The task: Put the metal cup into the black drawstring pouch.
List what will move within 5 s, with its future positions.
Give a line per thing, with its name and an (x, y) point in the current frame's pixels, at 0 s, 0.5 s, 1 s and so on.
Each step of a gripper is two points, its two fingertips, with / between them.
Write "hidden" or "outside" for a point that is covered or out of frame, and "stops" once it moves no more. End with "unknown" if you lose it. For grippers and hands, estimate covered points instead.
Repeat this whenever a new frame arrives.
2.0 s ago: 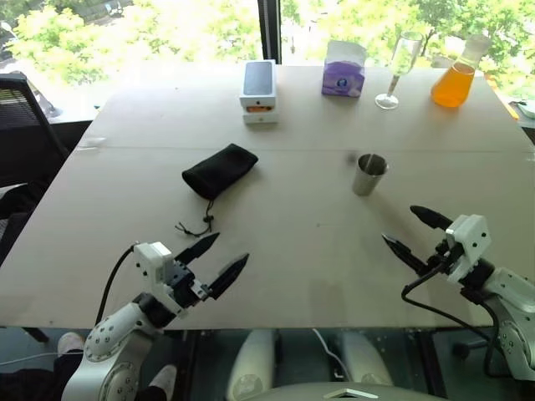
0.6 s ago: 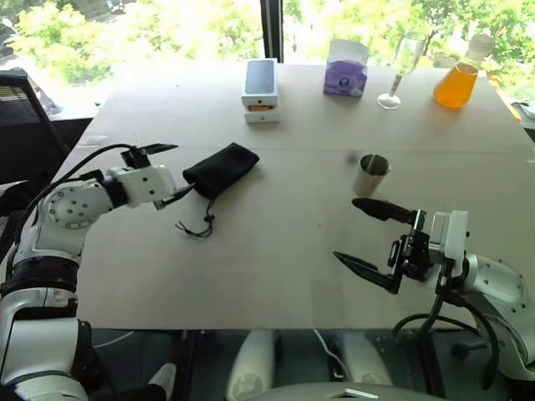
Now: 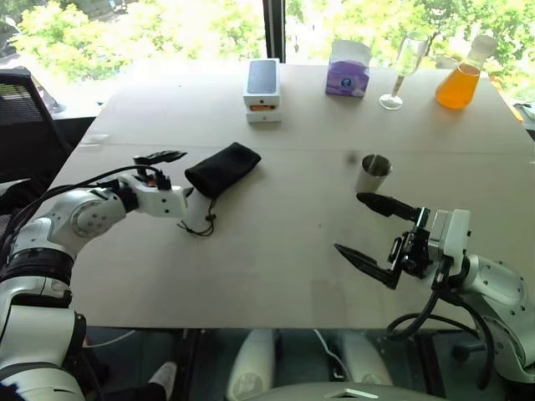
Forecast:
black drawstring pouch: (221, 171) (224, 173) (227, 174) (235, 183) (270, 195) (283, 193) (285, 191) (289, 189) (288, 187) (274, 197) (273, 194)
metal cup: (370, 175) (370, 175) (370, 175) (370, 175) (366, 173) (367, 172) (369, 171) (367, 178) (311, 192) stops
left gripper: (187, 153)/(194, 187) (200, 162)/(203, 193) (213, 171)/(212, 199) (246, 174)/(247, 184) (283, 192)/(285, 197) (294, 192)/(295, 197) (297, 190)/(298, 195) (302, 184)/(303, 189) (301, 180)/(302, 185) (308, 183)/(307, 187) (308, 178)/(307, 182)
right gripper: (356, 195)/(334, 243) (358, 196)/(335, 242) (361, 196)/(336, 242) (366, 192)/(339, 229) (374, 170)/(348, 203) (369, 161)/(349, 185) (366, 163)/(353, 180) (358, 174)/(345, 185) (308, 185)/(297, 196) stops

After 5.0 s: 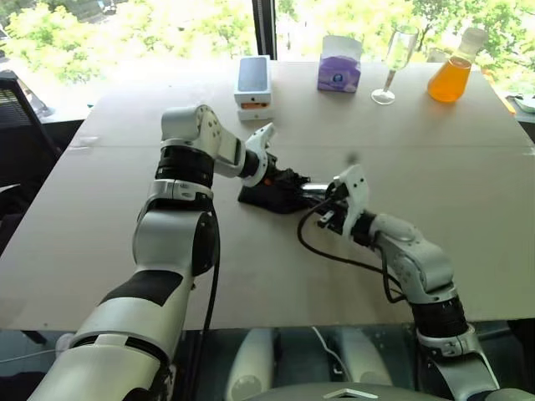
black drawstring pouch: (273, 194) (287, 176) (302, 149) (297, 148) (291, 142) (291, 134) (297, 130) (286, 156) (272, 179) (268, 183) (265, 187)
metal cup: (311, 194) (297, 184) hidden hidden hidden hidden hidden hidden hidden hidden (284, 198)
left gripper: (308, 178)/(307, 182) (316, 169)/(315, 173) (332, 158)/(331, 162) (329, 152)/(328, 156) (320, 149)/(319, 153) (317, 144)/(316, 149) (324, 142)/(323, 146) (318, 153)/(317, 158) (304, 162)/(303, 166) (298, 168)/(297, 173) (292, 175)/(291, 180)
right gripper: (311, 186)/(301, 197) (295, 176)/(284, 186) (315, 160)/(303, 168) (310, 153)/(297, 162) (299, 150)/(286, 160) (296, 146)/(284, 156) (307, 143)/(295, 153) (297, 159)/(285, 170) (283, 173)/(272, 190) (287, 174)/(274, 200) (290, 175)/(277, 210)

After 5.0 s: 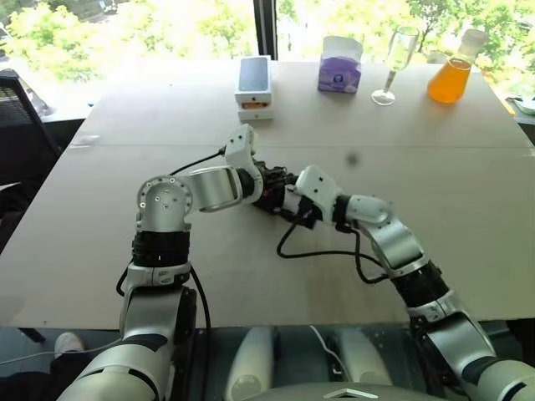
black drawstring pouch: (265, 187) (260, 179) (256, 179) (252, 182) (248, 179) (250, 183) (254, 185) (257, 185) (260, 185) (262, 185) (257, 192)
left gripper: (292, 175)/(291, 180) (283, 165)/(283, 169) (275, 170)/(275, 174) (271, 178)/(271, 182) (267, 178)/(267, 182) (265, 172)/(273, 179) (262, 164)/(279, 175) (264, 148)/(290, 160) (284, 150)/(300, 158) (303, 152)/(310, 155) (285, 185)/(289, 190)
right gripper: (290, 175)/(277, 210) (308, 179)/(289, 210) (303, 175)/(282, 203) (294, 170)/(273, 197) (278, 187)/(275, 191) (288, 165)/(285, 168) (302, 142)/(299, 145) (313, 122)/(311, 125) (310, 121)/(307, 124) (306, 119)/(303, 124) (354, 130)/(352, 134)

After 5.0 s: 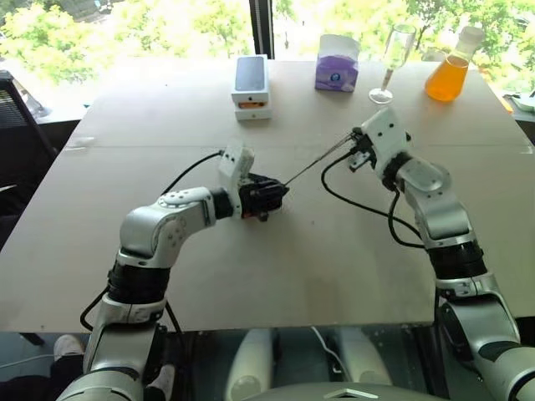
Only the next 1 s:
left gripper: (285, 185)/(289, 190) (288, 200)/(292, 205) (298, 183)/(303, 185)
right gripper: (354, 130)/(352, 134) (364, 156)/(361, 160) (357, 171)/(354, 175)

